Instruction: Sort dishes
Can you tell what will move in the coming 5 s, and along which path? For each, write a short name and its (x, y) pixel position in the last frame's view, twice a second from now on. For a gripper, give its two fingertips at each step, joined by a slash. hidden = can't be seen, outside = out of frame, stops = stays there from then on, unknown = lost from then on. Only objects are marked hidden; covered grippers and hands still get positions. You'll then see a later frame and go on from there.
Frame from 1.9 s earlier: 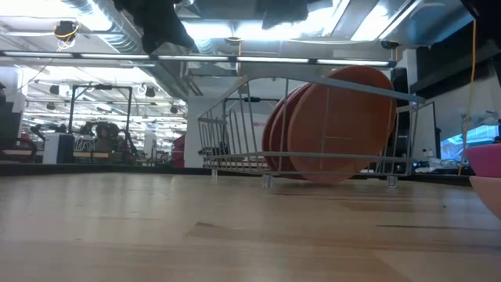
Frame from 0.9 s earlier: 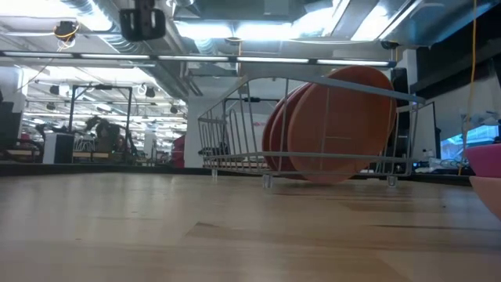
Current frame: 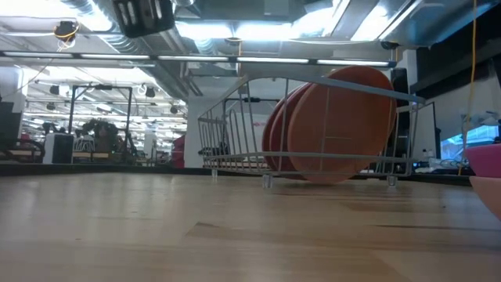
magenta plate: (493, 167) (493, 167) (493, 167) (493, 167) (493, 167) (493, 167) (493, 167) (462, 184) (442, 172) (352, 43) (330, 37)
light pink plate: (495, 198) (495, 198) (495, 198) (495, 198) (495, 198) (495, 198) (495, 198) (454, 219) (434, 218) (403, 226) (403, 226)
robot's left gripper: outside outside outside outside outside outside outside outside outside outside (193, 5)/outside
robot's right gripper: outside outside outside outside outside outside outside outside outside (398, 90)/(398, 90) (354, 52)/(354, 52)

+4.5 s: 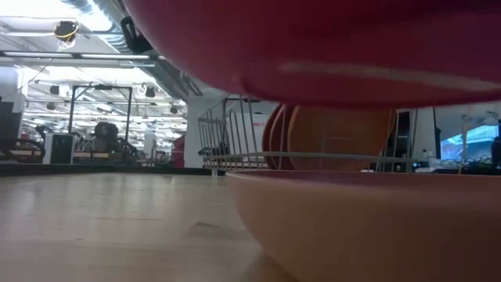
magenta plate: (352, 43) (330, 37) (309, 32) (287, 27) (293, 19) (267, 16) (227, 16) (171, 18) (137, 20) hidden (283, 45)
robot's left gripper: outside (193, 5)/outside (195, 42)/(198, 11) (189, 39)/outside (200, 48)/(204, 10) (185, 63)/(189, 38) (184, 56)/(185, 53) (161, 72)/(161, 71) (124, 51)/(124, 51) outside (242, 31)/(242, 31)
robot's right gripper: (398, 90)/(398, 90) (354, 52)/(354, 52) (350, 54)/(350, 54) (325, 59)/(325, 59) (323, 54)/(323, 54) (317, 50)/(317, 50) (319, 41)/(320, 44) outside/(319, 18) outside outside outside

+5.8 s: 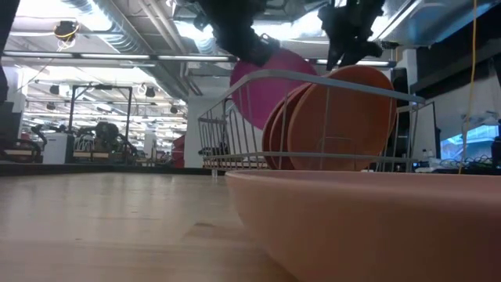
magenta plate: (274, 89) (276, 92) (278, 95) (280, 99) (283, 99) (288, 94) (295, 93) (300, 118) (299, 131) stops
robot's left gripper: (247, 60)/(247, 60) (252, 64)/(252, 64) (253, 69)/(253, 69) (254, 68)/(254, 68) (258, 68)/(258, 68) (266, 63)/(267, 64) (271, 61)/(275, 62) (280, 72)/(286, 73) (288, 82)/(296, 80) (288, 2)/outside outside
robot's right gripper: (326, 70)/(335, 76) (328, 79)/(336, 84) (329, 81)/(336, 85) (326, 81)/(334, 86) (328, 96)/(336, 99) (326, 102)/(334, 106) (358, 102)/(365, 107) (380, 100)/(387, 106) (395, 98)/(401, 103) (410, 91)/(414, 97) (417, 67)/(422, 75)

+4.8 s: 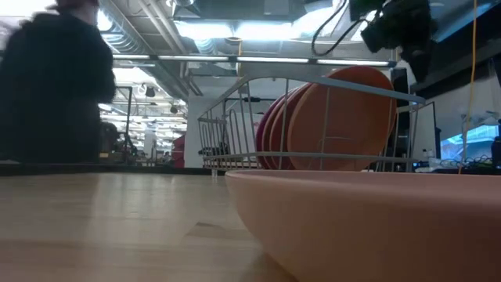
light pink plate: (403, 226) (403, 226) (403, 226) (403, 226) (403, 226) (398, 201) (372, 76) hidden hidden (301, 34) (292, 51)
robot's left gripper: outside outside (202, 66)/(220, 41) (214, 106)/(231, 83) (256, 166)/(281, 148) (264, 208)/(291, 193) (300, 160)/(302, 158) outside (265, 9)/(265, 9) (251, 48)/(251, 48) (242, 51)/(242, 51)
robot's right gripper: (414, 77)/(418, 84) (419, 52)/(426, 62) outside/(391, 17) outside/(399, 23) outside/(398, 13) outside/(398, 13) outside outside outside outside outside

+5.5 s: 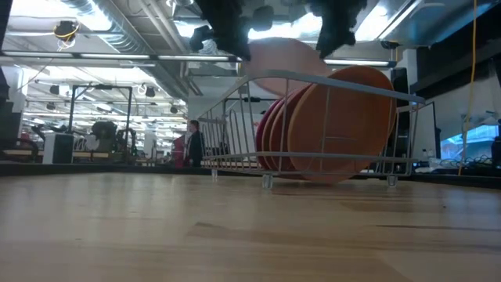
light pink plate: (284, 67) (279, 71) (278, 74) (263, 91) (268, 88) (268, 93) (268, 103) (270, 105) (270, 105) (269, 103) (273, 99)
robot's left gripper: (246, 58)/(246, 58) (247, 56)/(247, 56) (243, 61)/(243, 61) (233, 71)/(233, 71) (238, 67)/(238, 67) (241, 74)/(241, 74) (239, 84)/(239, 84) (245, 79)/(245, 79) (248, 77)/(248, 77) (253, 73)/(253, 73) (261, 63)/(261, 63)
robot's right gripper: (316, 52)/(320, 58) (318, 82)/(322, 88) (321, 86)/(325, 92) (325, 61)/(328, 69) (312, 82)/(315, 88) (316, 104)/(319, 109) (317, 100)/(320, 107) (299, 111)/(302, 116) (301, 119)/(305, 123) (327, 121)/(329, 126) (318, 114)/(320, 117)

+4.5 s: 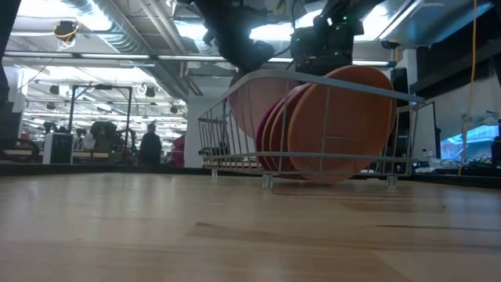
magenta plate: (299, 131) (299, 131) (310, 129) stops
light pink plate: (269, 103) (273, 99) (277, 99) (279, 99) (281, 97) (285, 94) (287, 96) (290, 107) (302, 125) stops
white wire dish rack: (311, 128) (311, 128) (325, 123) stops
robot's left gripper: (253, 73)/(253, 73) (261, 63)/(261, 63) (274, 62)/(274, 62) (278, 58)/(278, 58) (284, 54)/(284, 54) (291, 51)/(292, 51) (292, 54)/(293, 54) (301, 56)/(305, 55) (313, 56)/(318, 54) (309, 4)/outside outside
robot's right gripper: (327, 121)/(329, 126) (318, 114)/(320, 117) (311, 113)/(314, 116) (312, 114)/(315, 117) (317, 115)/(319, 117) (348, 112)/(348, 116) (356, 90)/(356, 96) (324, 41)/(326, 49) (318, 23)/(321, 32) (301, 5)/(305, 17) outside

